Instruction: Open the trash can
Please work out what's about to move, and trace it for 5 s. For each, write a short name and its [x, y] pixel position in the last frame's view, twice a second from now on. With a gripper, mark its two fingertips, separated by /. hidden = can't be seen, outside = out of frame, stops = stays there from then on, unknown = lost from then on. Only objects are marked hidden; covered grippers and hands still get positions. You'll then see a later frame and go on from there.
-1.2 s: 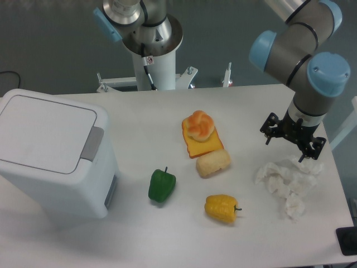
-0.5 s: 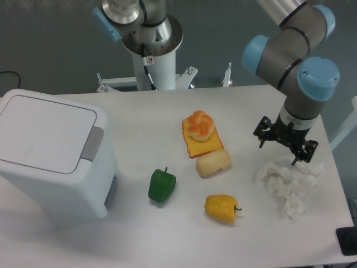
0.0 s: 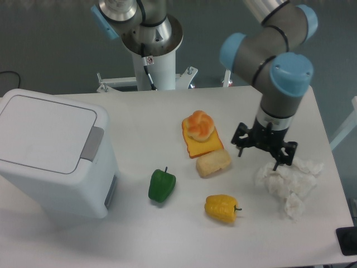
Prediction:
gripper: [274, 168]/[242, 155] [239, 163]/[203, 152] [182, 165]/[149, 156] [127, 163]/[115, 160] [96, 156]/[96, 156] [95, 146]/[95, 146] [96, 147]/[96, 147] [95, 148]/[95, 148] [97, 148]/[97, 148] [136, 149]/[95, 131] [221, 151]/[184, 138]

